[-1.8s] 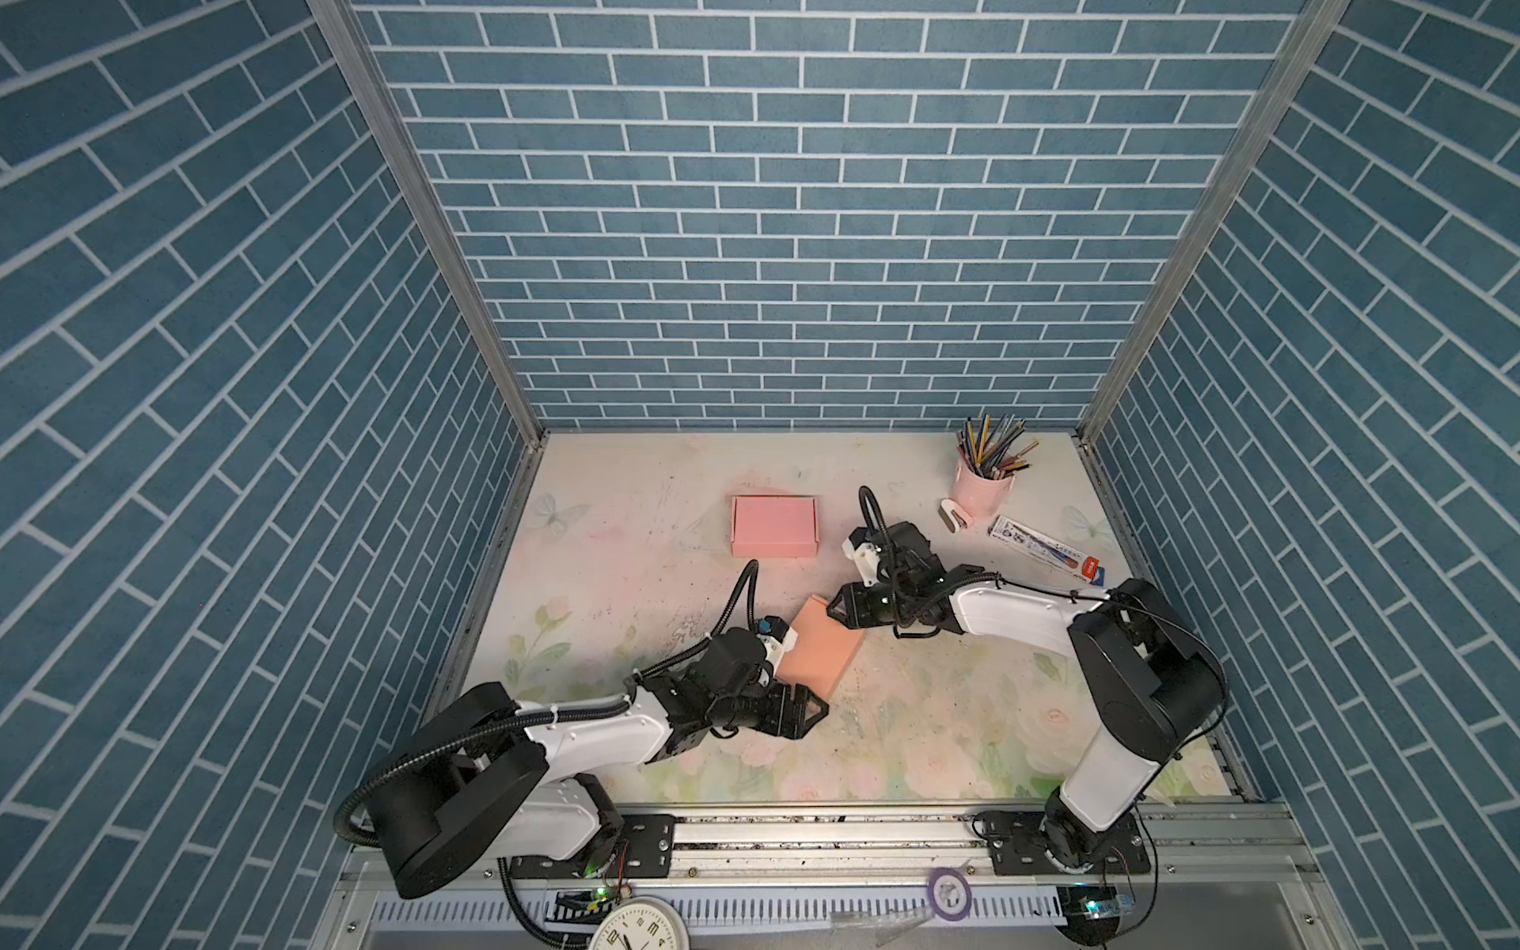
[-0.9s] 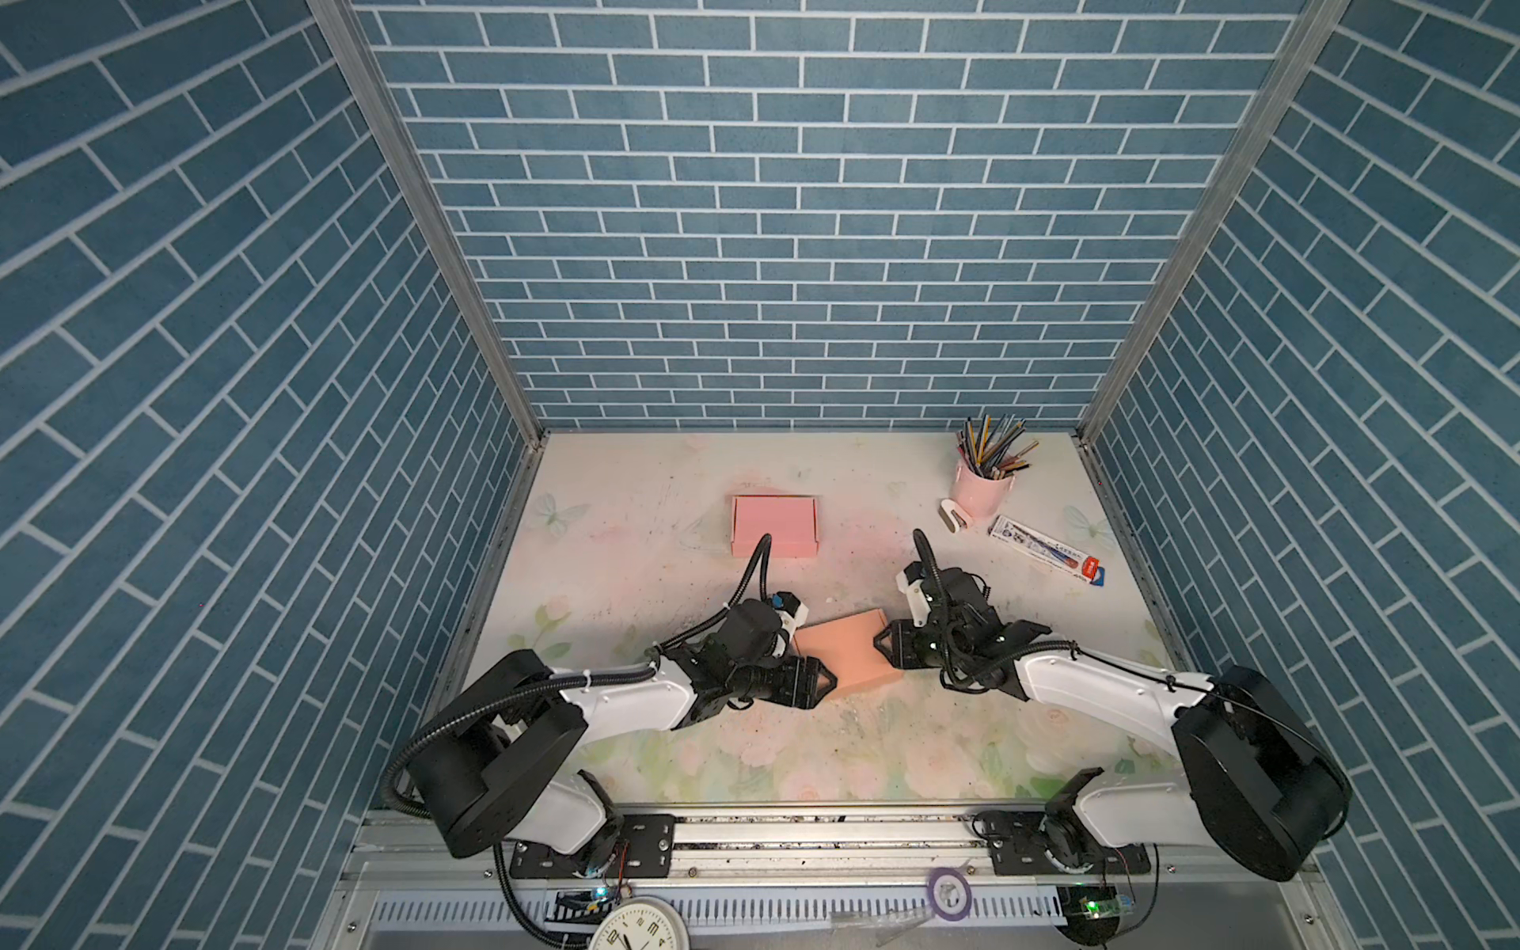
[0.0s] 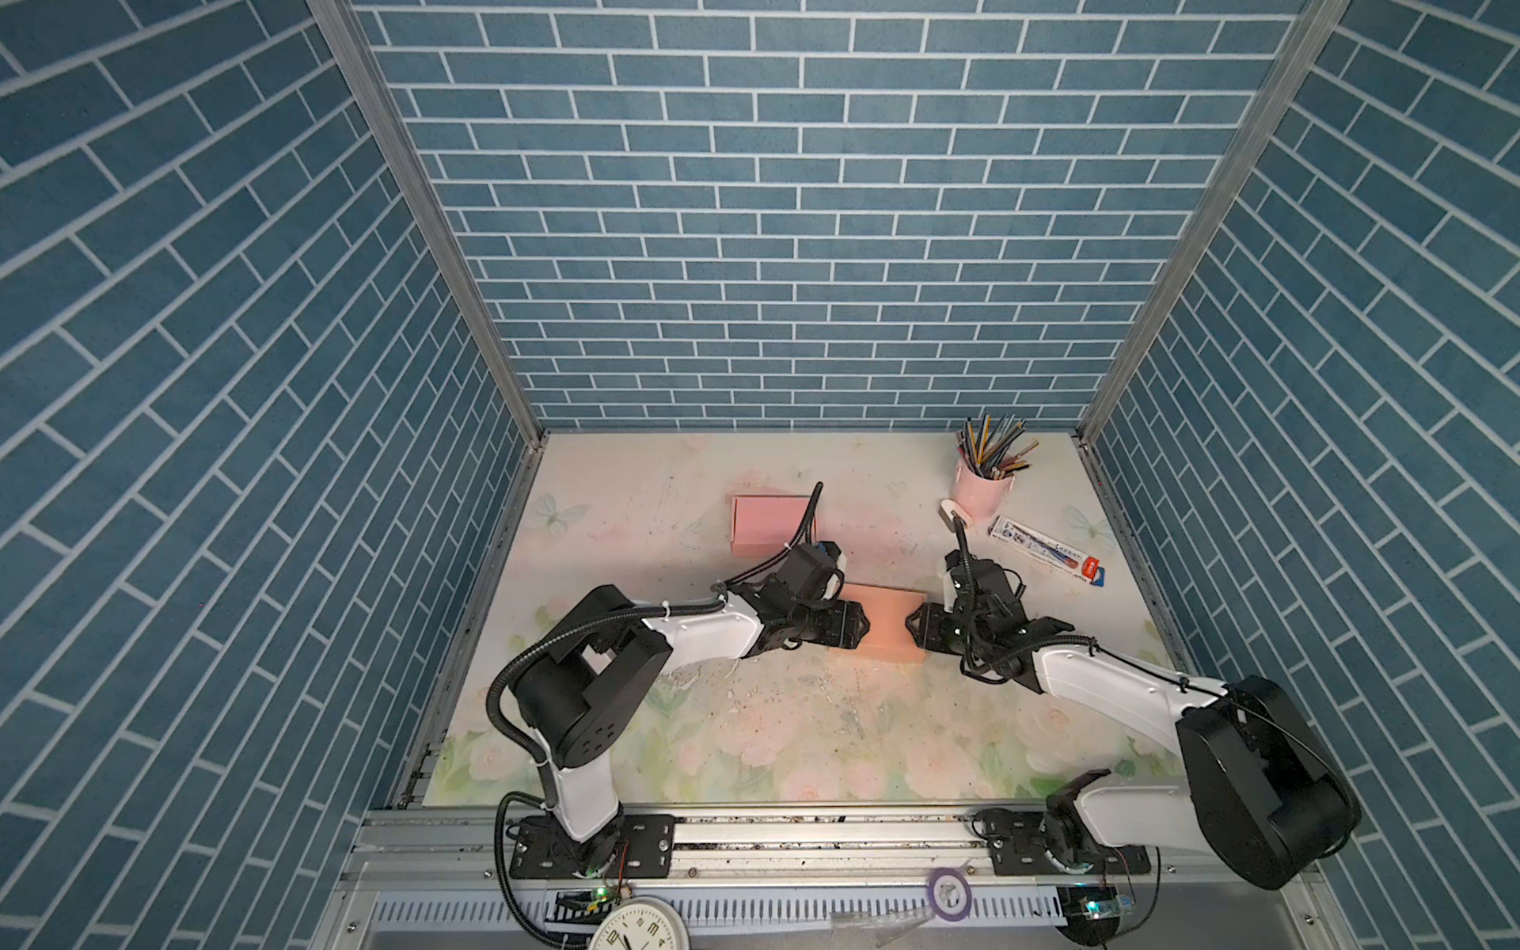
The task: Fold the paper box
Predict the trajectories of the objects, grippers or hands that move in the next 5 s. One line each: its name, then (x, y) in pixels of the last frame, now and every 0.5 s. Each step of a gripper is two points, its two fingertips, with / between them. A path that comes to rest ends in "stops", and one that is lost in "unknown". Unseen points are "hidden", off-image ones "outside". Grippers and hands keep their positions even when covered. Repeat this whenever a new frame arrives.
orange paper box: (881, 622) (898, 598) (898, 575) (898, 577) (898, 577) (898, 577) (897, 574) (895, 564) (897, 551) (896, 541) (895, 532)
robot's left gripper: (834, 622)/(870, 627) (849, 598)/(883, 604) (853, 580)/(888, 584) (847, 578)/(888, 581) (819, 583)/(861, 589) (794, 602)/(836, 609) (787, 595)/(830, 602) (782, 595)/(825, 601) stops
robot's right gripper: (906, 623)/(923, 626) (919, 600)/(936, 604) (917, 569)/(938, 573) (913, 566)/(951, 572) (915, 577)/(937, 578) (903, 601)/(904, 601) (899, 609)/(899, 609) (900, 595)/(901, 595) (903, 579)/(903, 579) (909, 572)/(909, 572) (902, 563)/(902, 563)

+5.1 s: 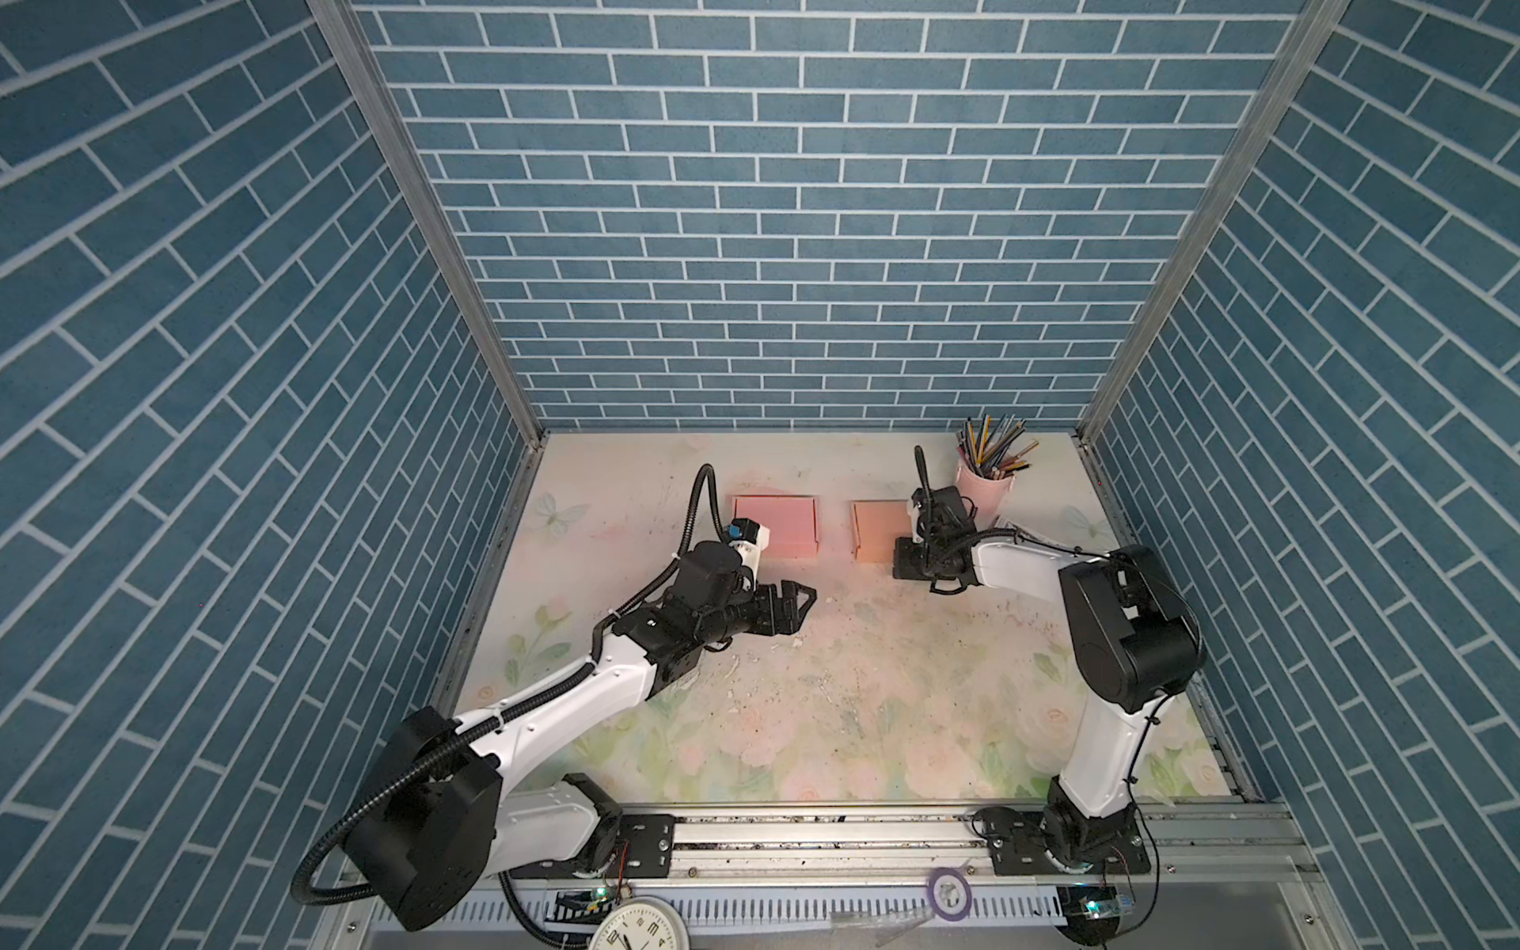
robot's left gripper: (771, 591)/(814, 594) (770, 590)/(814, 594) (770, 590)/(813, 593) (770, 589)/(813, 593) (745, 577)/(790, 582) (675, 572)/(728, 570) (630, 580)/(688, 572) (597, 583)/(658, 575) (589, 594)/(650, 588) (587, 612)/(646, 605) (585, 610)/(642, 602)
robot's right gripper: (901, 561)/(902, 561) (899, 558)/(900, 558) (898, 554)/(898, 554) (898, 553)/(898, 553) (896, 547)/(903, 547) (913, 557)/(934, 554) (943, 570)/(978, 566) (969, 582)/(1026, 580) (1007, 586)/(1072, 594) (1008, 601)/(1075, 604) (1005, 617)/(1069, 622)

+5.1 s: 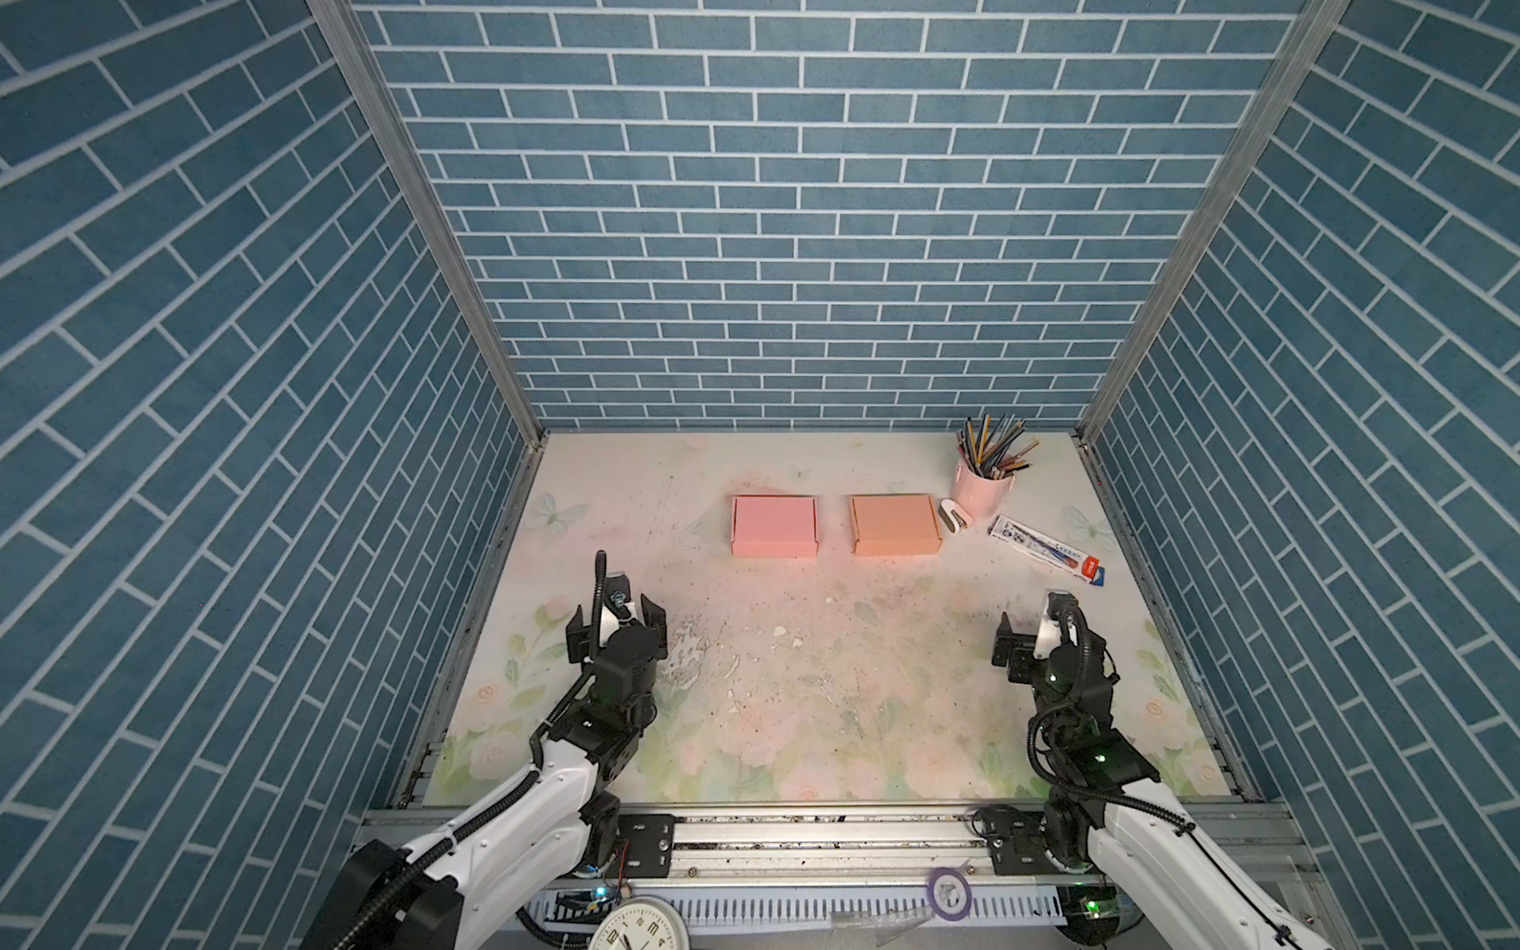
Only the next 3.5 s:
robot's left gripper: (583, 608)/(640, 598) (580, 600)/(636, 589) (582, 575)/(637, 566) (581, 565)/(635, 556) stops
robot's right gripper: (1006, 617)/(1071, 623) (1024, 601)/(1088, 613) (1024, 591)/(1086, 603) (1033, 571)/(1094, 585) (1037, 564)/(1097, 580) (1028, 562)/(1086, 575) stops

